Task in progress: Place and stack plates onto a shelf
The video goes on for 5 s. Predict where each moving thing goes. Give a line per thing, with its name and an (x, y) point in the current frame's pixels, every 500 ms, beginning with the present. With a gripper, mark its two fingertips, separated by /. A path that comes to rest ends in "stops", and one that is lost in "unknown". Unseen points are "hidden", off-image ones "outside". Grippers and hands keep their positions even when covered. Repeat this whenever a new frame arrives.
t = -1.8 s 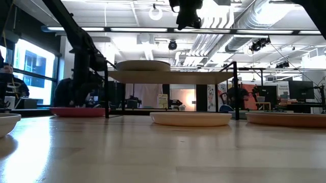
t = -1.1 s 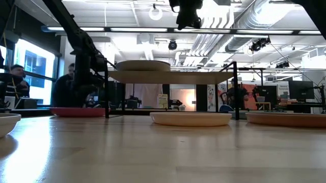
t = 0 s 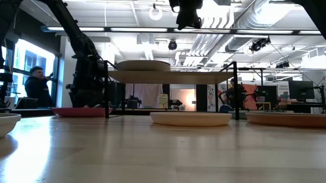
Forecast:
pink plate: (82, 112) (85, 109) (86, 106) (84, 103) (82, 93) (81, 80) (74, 70) (74, 60) (75, 57) (77, 53) (86, 39)
robot's left gripper: (76, 110)/(77, 111) (76, 104)/(76, 104) (75, 99)/(75, 99) (75, 94)/(75, 94) (74, 80)/(74, 80) (72, 66)/(72, 66) (65, 54)/(65, 54) (66, 46)/(66, 46) (67, 43)/(67, 43) (66, 42)/(66, 42) (74, 26)/(74, 26)
robot's right gripper: (178, 24)/(179, 28) (178, 24)/(179, 28) (178, 24)/(179, 28) (178, 24)/(179, 28) (178, 24)/(179, 28) (178, 24)/(178, 28) (177, 24)/(178, 28) (177, 24)/(178, 28) (177, 24)/(178, 28) (176, 25)/(178, 29) (164, 22)/(166, 26)

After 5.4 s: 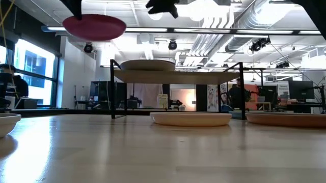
pink plate: (94, 27) (110, 28) (125, 29) (133, 26) (136, 28) (137, 27) (139, 24) (146, 27) (151, 34) (151, 46) (150, 52)
robot's left gripper: (80, 20)/(80, 20) (97, 22)/(97, 22) (109, 24)/(110, 24) (116, 21)/(116, 21) (117, 22)/(117, 22) (118, 22)/(119, 22) (119, 19)/(121, 18) (120, 15)/(123, 14) stops
robot's right gripper: (147, 7)/(148, 12) (143, 3)/(147, 8) (149, 14)/(154, 19) (153, 18)/(157, 23) (157, 23)/(157, 23) (157, 23)/(157, 24) (161, 27)/(161, 27) (166, 32)/(166, 32) (168, 35)/(168, 35) (167, 50)/(167, 50) (163, 57)/(163, 57)

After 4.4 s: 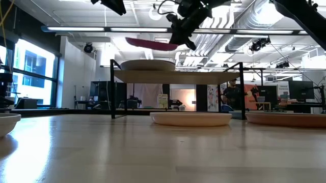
pink plate: (152, 44) (150, 51) (148, 58) (148, 61) stops
robot's left gripper: (122, 15)/(125, 14) (122, 15)/(125, 14) (122, 15)/(125, 14) (122, 15)/(125, 14) (122, 15)/(125, 14) (122, 15)/(125, 14) (122, 15)/(125, 14) (120, 16)/(123, 15) (112, 32)/(114, 31) (101, 46)/(102, 44) (90, 50)/(90, 49)
robot's right gripper: (167, 48)/(167, 48) (163, 56)/(163, 56) (163, 62)/(163, 62) (162, 62)/(163, 63) (166, 61)/(169, 64) (168, 60)/(171, 63) (169, 60)/(171, 63) (172, 59)/(175, 62) (189, 40)/(191, 43) (189, 6)/(190, 12) outside

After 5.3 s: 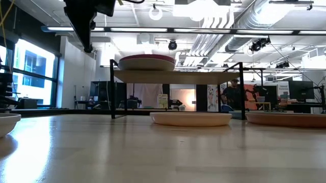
red-orange plate: hidden hidden hidden hidden hidden hidden hidden hidden hidden (303, 23) (258, 25)
robot's left gripper: (88, 49)/(88, 47) (87, 48)/(87, 46) (88, 48)/(87, 46) (88, 48)/(87, 46) (88, 48)/(87, 46) (88, 48)/(88, 46) (93, 47)/(93, 45) stops

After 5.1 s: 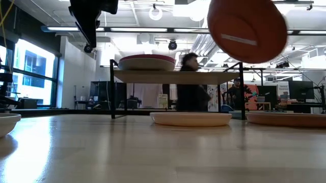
red-orange plate: (247, 25) (203, 29) (183, 33) (172, 33) (156, 39) (146, 44) (147, 53) (147, 55) (147, 57) stops
robot's left gripper: (95, 48)/(95, 46) (98, 53)/(99, 51) (98, 56)/(100, 55) (97, 54)/(100, 53) (94, 44)/(98, 42) (94, 43)/(97, 41) stops
robot's right gripper: outside (197, 8)/(197, 8) (183, 16)/(183, 16) (177, 20)/(177, 20) (169, 32)/(169, 32) (163, 39)/(163, 39) (164, 53)/(164, 53) (162, 52)/(162, 51) (163, 49)/(161, 47) (164, 42)/(162, 40) (198, 37)/(196, 39)

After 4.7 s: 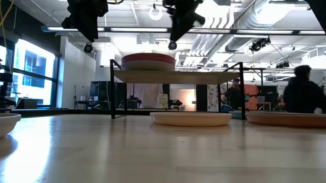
robot's right gripper: (174, 41)/(172, 40) (210, 37)/(209, 39) (238, 54)/(238, 56) (257, 68)/(257, 70) (256, 78)/(259, 78) (244, 77)/(248, 79) (226, 77)/(230, 78) (232, 84)/(235, 85) (247, 100)/(249, 100) (254, 105)/(256, 105) (253, 109)/(255, 108)

